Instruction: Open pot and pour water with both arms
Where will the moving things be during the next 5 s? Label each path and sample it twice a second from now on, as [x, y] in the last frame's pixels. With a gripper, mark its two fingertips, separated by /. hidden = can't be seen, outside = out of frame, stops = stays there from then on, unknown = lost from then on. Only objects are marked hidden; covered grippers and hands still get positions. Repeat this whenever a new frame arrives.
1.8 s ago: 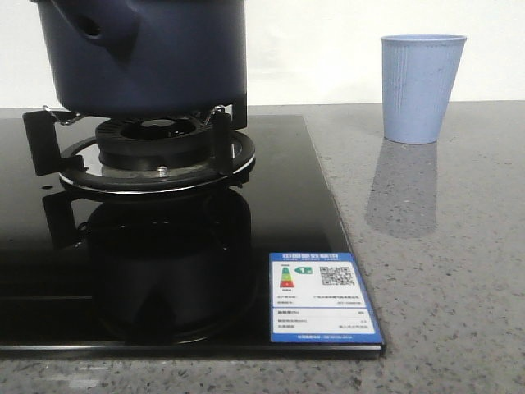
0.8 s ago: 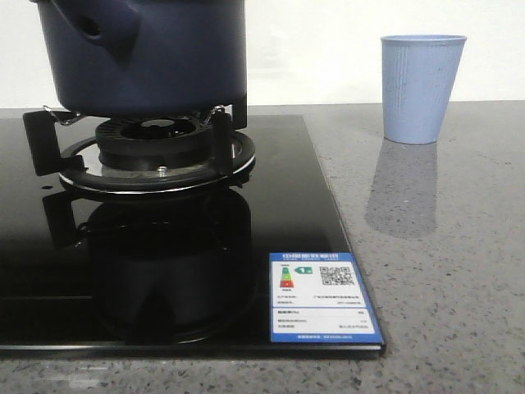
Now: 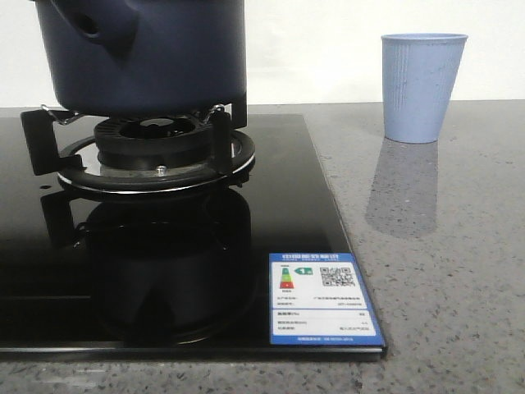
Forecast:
right black gripper: outside outside outside outside outside outside outside outside [428, 85]/[518, 85] [388, 94]/[466, 97] [384, 93]/[458, 96]

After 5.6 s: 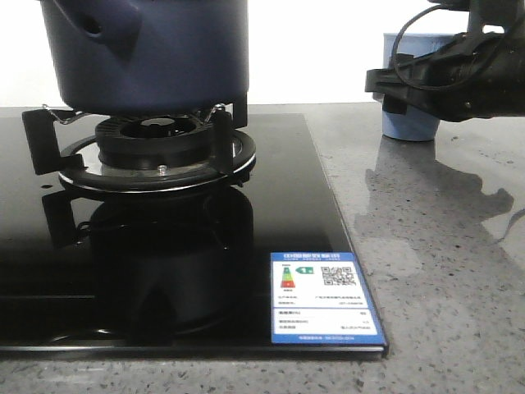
light blue ribbed cup: [418, 86] hidden hidden hidden hidden hidden hidden hidden hidden [523, 8] [520, 52]
right black gripper: [379, 93]/[449, 96] outside outside outside outside outside outside outside outside outside [474, 74]/[523, 76]

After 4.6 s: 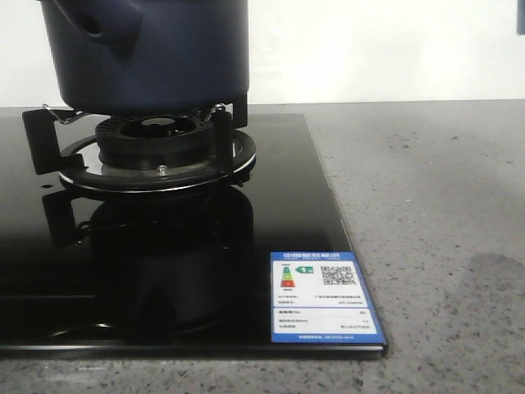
light blue ribbed cup: [523, 8] [518, 62] [486, 81] [485, 85] [484, 89] [485, 91] [489, 92] stops
right black gripper: outside [474, 74]/[523, 76] [443, 87]/[522, 90] [440, 86]/[522, 90] [438, 86]/[523, 89] [447, 86]/[523, 89] [474, 89]/[523, 91] outside outside outside outside

